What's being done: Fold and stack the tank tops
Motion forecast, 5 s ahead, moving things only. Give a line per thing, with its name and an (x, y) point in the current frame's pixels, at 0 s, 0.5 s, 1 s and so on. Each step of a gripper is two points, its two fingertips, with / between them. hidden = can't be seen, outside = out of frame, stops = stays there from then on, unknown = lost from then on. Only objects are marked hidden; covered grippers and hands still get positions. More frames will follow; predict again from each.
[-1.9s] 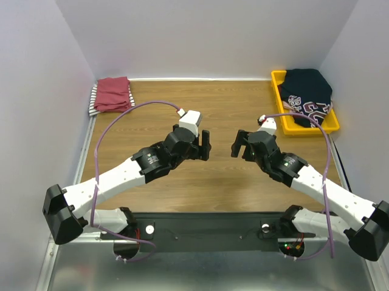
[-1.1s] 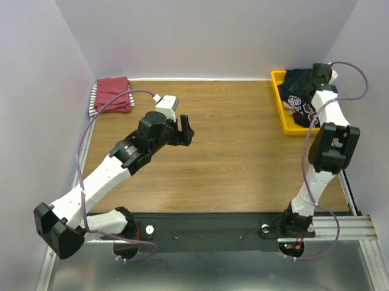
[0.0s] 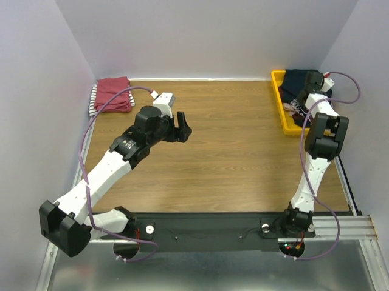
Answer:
navy number 23 tank top: (305, 95) (303, 96) (305, 87) (274, 83) (199, 141) (196, 141) (196, 138) (197, 128) (187, 133) (186, 133) (190, 131)
robot's left gripper: (175, 128)/(191, 130) (177, 129)/(192, 132) (176, 128)/(192, 131) (174, 126)/(190, 127) (175, 137)/(189, 135) (163, 170)/(172, 165) (172, 166)/(172, 166) (173, 121)/(173, 121) (171, 117)/(171, 117) (171, 119)/(171, 119) (165, 98)/(165, 98)
robot's right gripper: (304, 103)/(304, 103) (313, 95)/(313, 95) (321, 68)/(321, 68) (271, 41)/(271, 41) (211, 90)/(227, 93) (238, 143)/(251, 145) (243, 149)/(248, 150) (249, 125)/(249, 125) (231, 146)/(241, 149) (228, 153)/(228, 153) (246, 85)/(246, 85)

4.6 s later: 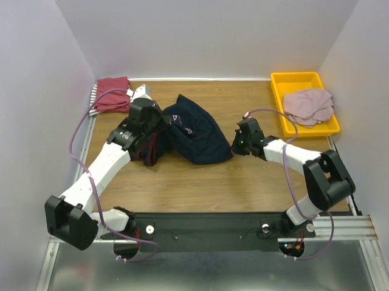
navy number 23 tank top: (186, 133) (191, 130) (196, 126) (203, 112) (205, 98) (202, 119) (198, 119) stops
robot's left gripper: (170, 118)/(170, 118) (161, 91)/(161, 91) (155, 75)/(155, 75) (176, 53)/(176, 53) (161, 91)/(161, 91) (152, 126)/(159, 119) (161, 119)/(171, 113) (217, 147)/(225, 145) (237, 144)/(244, 144) (230, 149)/(237, 150) (231, 148)/(239, 149)
robot's right gripper: (230, 149)/(230, 149) (255, 74)/(255, 74) (259, 74)/(259, 74) (272, 69)/(272, 69) (267, 104)/(267, 104) (240, 148)/(240, 148) (233, 130)/(233, 130) (232, 135)/(239, 138) (252, 125)/(259, 130) (257, 125)/(265, 130) (260, 126)/(267, 131)

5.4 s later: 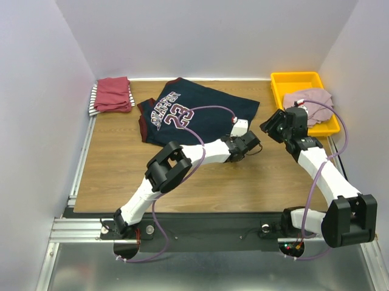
navy number 23 tank top: (196, 119) (196, 119) (191, 122) (185, 125) (184, 125) (184, 124) (190, 121) (203, 124) (194, 126) stops
robot's left gripper: (231, 151)/(236, 151) (227, 149)/(227, 149) (192, 145)/(192, 145) (171, 146)/(171, 146) (170, 145)/(170, 145) (169, 140)/(169, 140) (174, 130)/(174, 130) (166, 130)/(166, 130) (154, 139)/(154, 139) stops
robot's right gripper: (262, 125)/(269, 130) (261, 128)/(268, 133) (256, 136)/(263, 140) (254, 142)/(258, 144) (251, 142)/(257, 146) (248, 137)/(253, 141) (257, 127)/(257, 127) (266, 111)/(266, 111) (223, 140)/(228, 140) (231, 125)/(237, 125) (231, 136)/(235, 137)

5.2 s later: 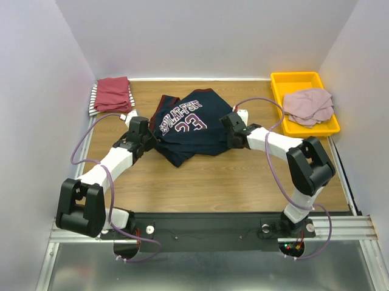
navy number 23 tank top: (194, 126) (194, 126) (194, 126) (194, 126) (194, 126) (194, 126) (194, 126) (194, 126) (195, 122) (202, 104) (211, 79)
robot's left gripper: (156, 141)/(156, 141) (157, 141)/(157, 141) (157, 141)/(157, 141) (158, 143)/(158, 143) (158, 143)/(158, 143) (158, 143)/(158, 143) (158, 144)/(158, 144) (158, 144)/(158, 144) (155, 140)/(155, 140) (141, 104)/(141, 104) (117, 50)/(117, 50)
robot's right gripper: (235, 144)/(236, 144) (236, 141)/(239, 141) (223, 134)/(231, 135) (222, 137)/(228, 137) (222, 137)/(228, 137) (222, 137)/(229, 137) (220, 136)/(228, 136) (225, 139)/(226, 139) (241, 121)/(241, 121) (286, 74)/(286, 74) (313, 16)/(313, 16)

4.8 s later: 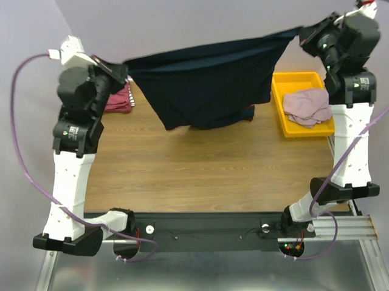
navy number 23 tank top: (211, 81) (211, 76) (205, 105) (193, 49) (193, 66) (201, 77) (198, 80) (202, 28) (198, 84) (202, 113) (203, 130)
robot's left gripper: (125, 65)/(125, 65) (105, 48)/(105, 48) (132, 23)/(132, 23) (96, 9)/(96, 9) (114, 60)/(114, 60) (106, 42)/(106, 42) (121, 7)/(121, 7) outside (134, 75)/(134, 75) (152, 134)/(152, 134) (149, 168)/(149, 168)
robot's right gripper: (304, 28)/(304, 28) (332, 9)/(332, 9) (278, 17)/(278, 17) (293, 9)/(293, 9) (284, 54)/(284, 54) (303, 24)/(303, 24) (278, 20)/(278, 20) outside (272, 79)/(272, 79) (262, 149)/(262, 149) (263, 170)/(263, 170)

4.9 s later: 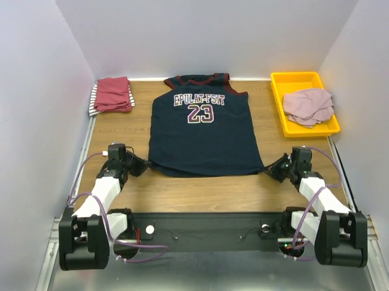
navy number 23 tank top: (203, 129) (203, 132) (204, 133) (204, 133) (204, 133) (209, 136) stops
robot's left gripper: (150, 163)/(150, 163) (149, 174)/(149, 174) (146, 179)/(154, 169) (150, 150)/(150, 150) (161, 171)/(161, 171) (164, 180)/(168, 177) (166, 166)/(170, 163) stops
robot's right gripper: (261, 169)/(261, 169) (268, 174)/(268, 174) (269, 163)/(276, 171) (258, 166)/(261, 169) (259, 174)/(262, 178) (272, 173)/(275, 177) (256, 165)/(260, 169) (222, 177)/(227, 178) (218, 176)/(224, 176) (222, 178)/(225, 178) (224, 180)/(229, 180)

